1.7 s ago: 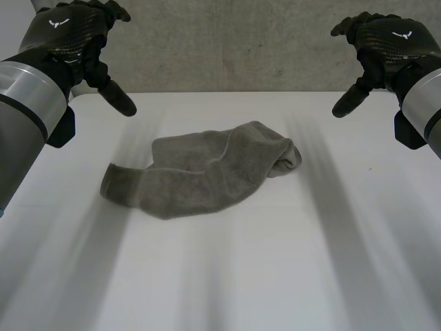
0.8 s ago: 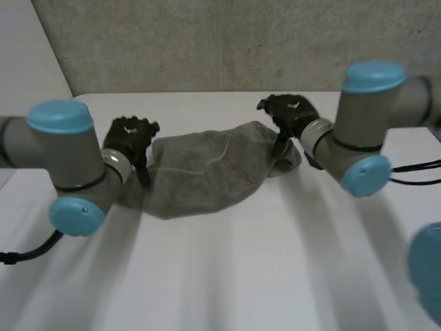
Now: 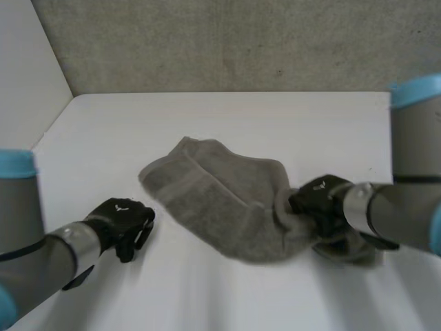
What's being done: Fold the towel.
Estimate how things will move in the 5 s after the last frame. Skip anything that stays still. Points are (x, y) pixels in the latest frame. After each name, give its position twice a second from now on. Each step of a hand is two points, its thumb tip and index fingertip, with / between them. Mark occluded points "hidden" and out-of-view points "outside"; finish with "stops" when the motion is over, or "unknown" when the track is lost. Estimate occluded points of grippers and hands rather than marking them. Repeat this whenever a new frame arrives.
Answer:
gray towel: (252, 207) (257, 210) (262, 214) (272, 213) (282, 212) (286, 211) (270, 212) (260, 212) (260, 202) (247, 151) (193, 86)
left robot hand: (126, 258)/(140, 246) (157, 238)/(177, 215) (188, 219)/(214, 185) (181, 216)/(201, 192) (175, 213)/(188, 199) (170, 208)/(179, 199) (170, 196)/(184, 170) (154, 188)/(169, 160) (117, 175)/(124, 162) (90, 118)/(87, 98) (68, 65)/(73, 52)
right robot hand: (317, 228)/(296, 210) (318, 217)/(297, 201) (318, 205)/(298, 192) (332, 199)/(314, 185) (346, 193)/(330, 178) (354, 194)/(339, 178) (337, 224)/(319, 209) (327, 235)/(307, 220) (328, 199)/(310, 183) (326, 110)/(313, 94) (310, 91)/(295, 73)

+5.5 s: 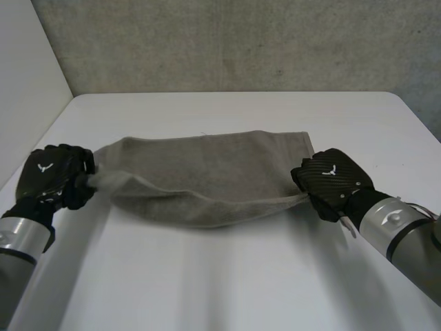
gray towel: (205, 177) (201, 183) (202, 186) (202, 187) (202, 187) (202, 188) (201, 188) (212, 186) (217, 183) (214, 181) (213, 181)
left robot hand: (90, 192)/(92, 176) (117, 213)/(134, 147) (119, 202)/(138, 158) (112, 199)/(132, 167) (105, 198)/(126, 176) (100, 210)/(120, 188) (101, 217)/(116, 197) (90, 197)/(97, 179) (87, 176)/(91, 159) (97, 161)/(102, 146) (101, 152)/(106, 119)
right robot hand: (312, 199)/(301, 188) (313, 208)/(302, 198) (310, 216)/(300, 205) (309, 219)/(299, 208) (308, 221)/(298, 210) (308, 221)/(298, 210) (310, 219)/(300, 208) (337, 208)/(324, 197) (335, 188)/(320, 177) (301, 165)/(288, 155) (299, 136)/(280, 107)

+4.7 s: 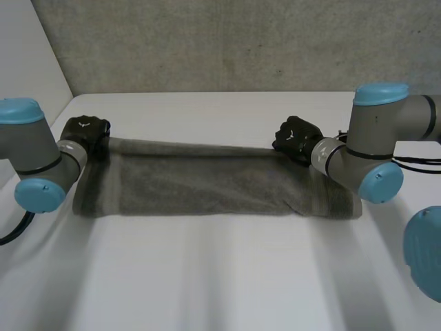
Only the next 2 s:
gray towel: (212, 180) (214, 182) (215, 183) (248, 188) (303, 195)
left robot hand: (101, 154)/(106, 141) (101, 151)/(105, 104) (95, 182)/(104, 120) (99, 202)/(106, 138) (110, 201)/(112, 135)
right robot hand: (288, 156)/(276, 147) (306, 122)/(283, 81) (335, 174)/(309, 120) outside outside

